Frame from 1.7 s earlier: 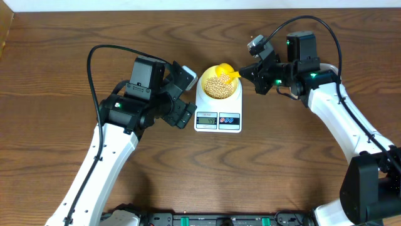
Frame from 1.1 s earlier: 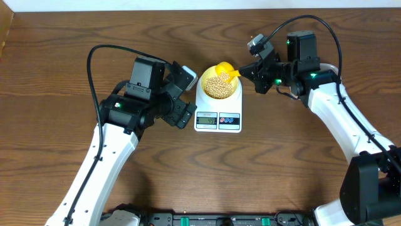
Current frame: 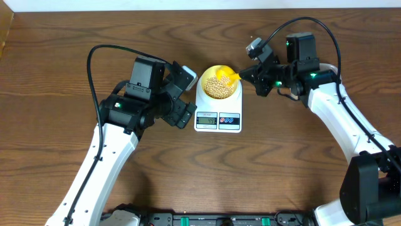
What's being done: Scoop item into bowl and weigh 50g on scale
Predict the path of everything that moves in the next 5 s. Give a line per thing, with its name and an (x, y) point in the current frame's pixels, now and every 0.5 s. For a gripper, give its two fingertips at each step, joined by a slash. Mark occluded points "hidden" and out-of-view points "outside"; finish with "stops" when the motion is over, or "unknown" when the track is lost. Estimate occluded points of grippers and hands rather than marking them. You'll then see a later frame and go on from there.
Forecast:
yellow plastic scoop: (229, 75) (229, 74) (228, 72) (227, 73) (227, 68) (242, 61) (272, 60) (304, 61) (337, 62) (332, 67) (330, 67)
robot's right gripper: (241, 73)/(241, 73) (240, 72)/(240, 72) (239, 71)/(239, 71) (239, 72)/(239, 72) (240, 66)/(240, 66) (262, 58)/(262, 58) (265, 57)/(265, 57) (310, 58)/(310, 58) (349, 65)/(349, 65) (339, 68)/(339, 68) (333, 70)/(333, 70)

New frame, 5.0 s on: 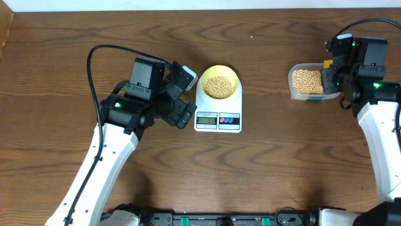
yellow plastic scoop: (330, 67) (283, 46) (239, 52) (227, 62) (224, 70) (221, 77) (220, 82) stops
robot's right gripper: (333, 70)/(333, 70) (294, 45)/(294, 45) (247, 53)/(247, 53) (227, 69)/(227, 69) (231, 74)/(231, 74) (228, 80)/(228, 80) (228, 88)/(228, 88) (227, 89)/(227, 89) (227, 87)/(227, 87) (230, 85)/(230, 85) (233, 80)/(233, 80)

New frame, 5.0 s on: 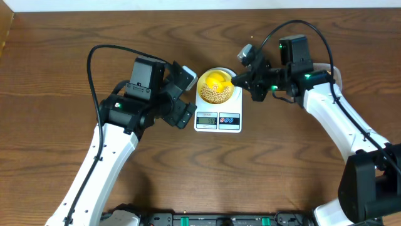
yellow plastic scoop: (220, 82) (223, 80) (232, 76) (234, 75) (229, 73) (228, 57) (248, 37) (291, 35) (328, 67) (337, 68) (327, 67)
robot's right gripper: (233, 80)/(233, 80) (236, 79)/(236, 79) (247, 74)/(247, 74) (246, 73)/(246, 73) (243, 73)/(243, 73) (241, 60)/(241, 60) (263, 38)/(263, 38) (316, 37)/(316, 37) (347, 70)/(347, 70) (350, 70)/(350, 70) (330, 71)/(330, 71)

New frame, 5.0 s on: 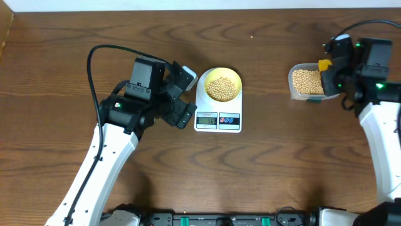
yellow plastic scoop: (327, 67) (329, 72) (318, 89) (319, 90) (320, 89) (322, 89) stops
robot's right gripper: (330, 71)/(330, 71) (332, 74)/(332, 74) (319, 76)/(326, 80) (310, 75)/(339, 89) (308, 82)/(341, 85) (309, 93)/(344, 92) (310, 96)/(345, 94) (317, 92)/(355, 90) stops

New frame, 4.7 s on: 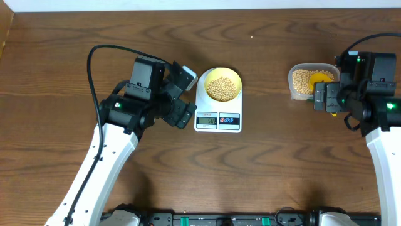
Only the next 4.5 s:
robot's left gripper: (172, 90)/(195, 109) (172, 90)/(195, 109) (172, 90)/(195, 109) (172, 90)/(195, 109) (172, 90)/(195, 109) (172, 90)/(195, 109) (172, 90)/(195, 109) (171, 91)/(195, 111) (167, 88)/(194, 111) (163, 76)/(192, 101)

